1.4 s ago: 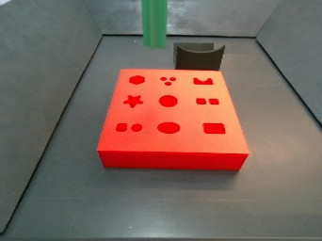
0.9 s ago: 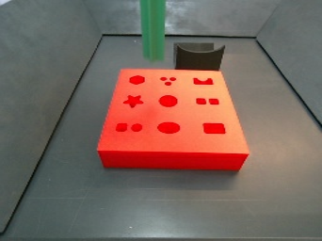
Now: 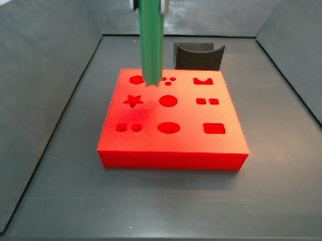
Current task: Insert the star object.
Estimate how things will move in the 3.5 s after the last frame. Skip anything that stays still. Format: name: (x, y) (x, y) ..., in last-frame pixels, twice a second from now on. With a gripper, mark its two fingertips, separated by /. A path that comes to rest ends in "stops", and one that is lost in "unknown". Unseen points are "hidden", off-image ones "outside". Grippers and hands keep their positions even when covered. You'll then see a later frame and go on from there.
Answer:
green star-shaped peg: (151, 40) (149, 46) (137, 47) (135, 51) (134, 55) (132, 57) (129, 59) (129, 60)
gripper: (162, 10)/(137, 8) (158, 27)/(137, 21) (141, 31)/(127, 23) (138, 38)/(128, 29) (137, 41)/(128, 32) (135, 42)/(126, 33) (132, 45)/(122, 36) (133, 46)/(121, 37)

